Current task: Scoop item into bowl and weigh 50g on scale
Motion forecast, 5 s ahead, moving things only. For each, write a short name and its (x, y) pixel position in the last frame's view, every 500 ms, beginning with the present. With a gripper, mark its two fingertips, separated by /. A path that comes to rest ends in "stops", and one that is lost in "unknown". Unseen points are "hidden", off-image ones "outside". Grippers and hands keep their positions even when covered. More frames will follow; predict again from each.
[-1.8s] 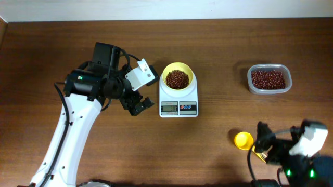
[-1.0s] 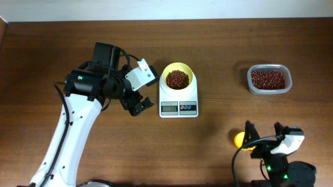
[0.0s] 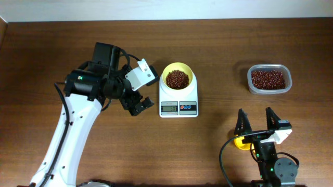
robot's left gripper: (140, 81)/(153, 104) (140, 81)/(153, 104) (140, 81)/(153, 104) (140, 81)/(153, 104) (140, 81)/(153, 104) (140, 81)/(153, 104) (140, 81)/(153, 104) (140, 81)/(153, 104) (139, 81)/(153, 104) (89, 94)/(120, 121) (85, 124)/(119, 150)
robot's right gripper: (242, 110)/(267, 108) (238, 113)/(262, 112) (233, 115)/(257, 112) (235, 114)/(259, 113) (237, 114)/(263, 112) (241, 113)/(267, 113) stops

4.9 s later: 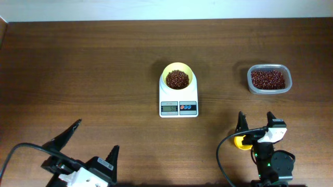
robot's left gripper: (81, 120)/(117, 145) (108, 119)/(135, 145) (92, 110)/(124, 118) (98, 109)/(126, 115) (98, 112)/(126, 116) stops

